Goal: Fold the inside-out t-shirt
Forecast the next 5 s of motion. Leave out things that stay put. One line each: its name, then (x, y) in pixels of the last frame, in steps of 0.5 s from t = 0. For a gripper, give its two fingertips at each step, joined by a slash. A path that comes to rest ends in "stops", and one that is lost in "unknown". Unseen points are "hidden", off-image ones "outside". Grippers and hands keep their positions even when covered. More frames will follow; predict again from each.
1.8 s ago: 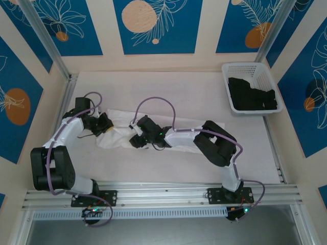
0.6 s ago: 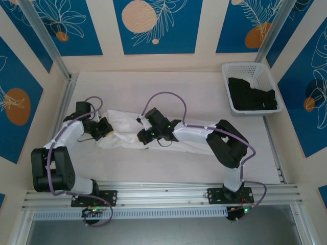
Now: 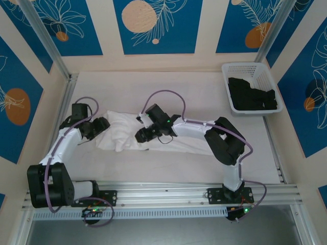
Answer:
white t-shirt with black print: (158, 134) (159, 134) (161, 134) (161, 134) (148, 131) (135, 128) (125, 126) stops
robot's left gripper: (98, 132)/(107, 126) (102, 130)/(116, 123) (106, 131)/(120, 127) (120, 128)/(121, 128) (106, 125)/(107, 125) (78, 101)/(78, 101) (138, 116)/(143, 118) (121, 122)/(135, 123) (135, 131)/(147, 128) (146, 133)/(157, 133) (118, 131)/(128, 125)
robot's right gripper: (137, 139)/(141, 137) (138, 141)/(142, 139) (139, 138)/(143, 137) (140, 137)/(145, 135) (151, 130)/(156, 129) (172, 127)/(177, 126) (176, 129)/(181, 128) (160, 129)/(167, 128) (161, 117)/(168, 117) (164, 110)/(172, 111) (136, 110)/(147, 108)

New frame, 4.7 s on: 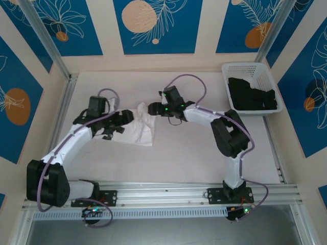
white t-shirt with black print: (126, 126) (126, 126) (126, 126) (129, 126) (143, 129) (158, 134) (158, 136) (157, 137) (158, 137) (158, 136) (158, 125)
robot's left gripper: (123, 122)/(134, 118) (119, 133)/(128, 126) (114, 130)/(125, 123) (101, 121)/(110, 113) (129, 145)/(140, 139) (141, 128)/(154, 125) (134, 129)/(147, 126) (133, 144)/(144, 141) (132, 142)/(144, 138) (137, 118)/(148, 115) (144, 114)/(148, 112)
robot's right gripper: (150, 110)/(160, 110) (144, 113)/(150, 111) (167, 117)/(172, 117) (137, 140)/(141, 139) (163, 117)/(167, 117) (179, 105)/(188, 107) (177, 116)/(186, 119) (174, 116)/(179, 118) (173, 111)/(174, 111) stops

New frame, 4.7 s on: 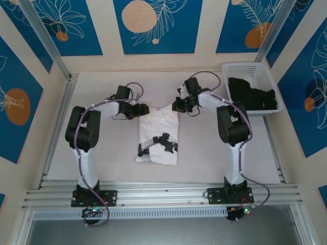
white t-shirt with black print: (158, 135) (158, 118) (157, 102) (153, 68) (154, 110) (154, 123) (153, 115) (153, 111) (151, 110) (149, 111) (147, 111)
robot's left gripper: (140, 116)/(149, 113) (147, 112)/(148, 112) (143, 98)/(143, 98) (135, 62)/(136, 62) (141, 125)/(141, 125) (140, 117)/(140, 116) (138, 110)/(139, 110) (134, 107)/(138, 104) (128, 109)/(136, 106) (138, 116)/(145, 114) (126, 109)/(136, 105)
robot's right gripper: (173, 109)/(174, 109) (172, 109)/(173, 109) (172, 94)/(172, 94) (173, 65)/(174, 65) (171, 122)/(171, 122) (169, 113)/(169, 113) (166, 105)/(167, 105) (165, 100)/(169, 101) (168, 102)/(174, 102) (162, 111)/(167, 112) (162, 105)/(167, 105)

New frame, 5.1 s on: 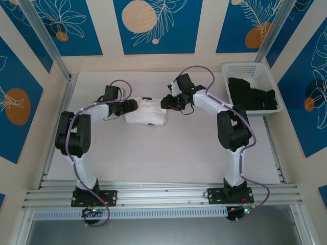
white t-shirt with black print: (146, 111) (146, 111) (115, 110) (115, 110) (115, 110) (106, 111) (90, 111) (80, 112) stops
robot's left gripper: (126, 110)/(136, 106) (132, 111)/(134, 110) (93, 105)/(97, 105) (72, 104)/(80, 105) (128, 102)/(139, 103) (128, 109)/(136, 112) (105, 111)/(111, 113) (92, 103)/(102, 105) (86, 121)/(105, 117) (92, 121)/(110, 119) (94, 116)/(112, 116)
robot's right gripper: (162, 106)/(167, 107) (165, 113)/(170, 113) (172, 114)/(178, 115) (174, 113)/(179, 114) (173, 113)/(178, 114) (173, 115)/(178, 116) (172, 116)/(177, 117) (173, 114)/(181, 115) (198, 112)/(217, 110) (211, 116)/(229, 117) (208, 114)/(225, 114)

